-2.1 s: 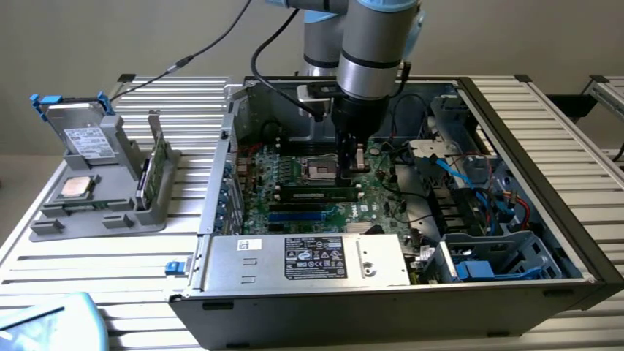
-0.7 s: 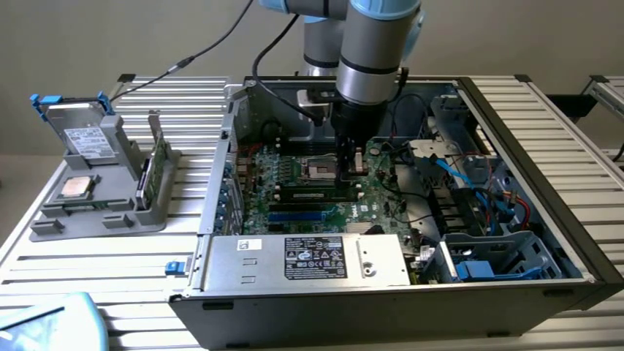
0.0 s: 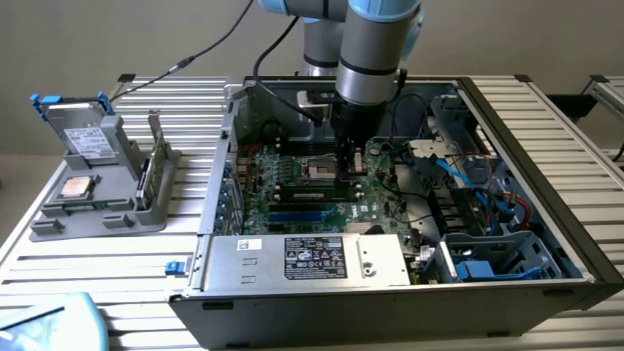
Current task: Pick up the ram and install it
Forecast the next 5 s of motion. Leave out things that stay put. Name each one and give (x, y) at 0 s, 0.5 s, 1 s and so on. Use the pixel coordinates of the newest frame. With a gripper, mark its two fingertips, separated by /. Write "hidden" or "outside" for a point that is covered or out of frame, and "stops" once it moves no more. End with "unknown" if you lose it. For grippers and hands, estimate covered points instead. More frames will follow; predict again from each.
gripper: (340, 186)/(340, 186) (340, 185)/(340, 186) (341, 182)/(341, 182) (339, 181)/(339, 181) (333, 181)/(333, 181) (329, 181)/(329, 181) (324, 182)/(324, 182) (320, 182)/(320, 182) (316, 182)/(316, 182) (312, 183)/(312, 183) (309, 183)/(309, 184)

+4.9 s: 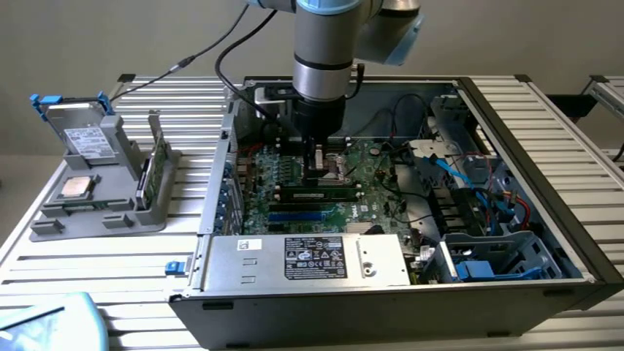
gripper: (309, 183)/(309, 183) (308, 185)/(308, 185) (307, 186)/(307, 186) (307, 185)/(307, 185) (308, 184)/(308, 184) (312, 184)/(312, 184) (315, 183)/(315, 183) (319, 183)/(319, 183) (323, 182)/(323, 182) stops

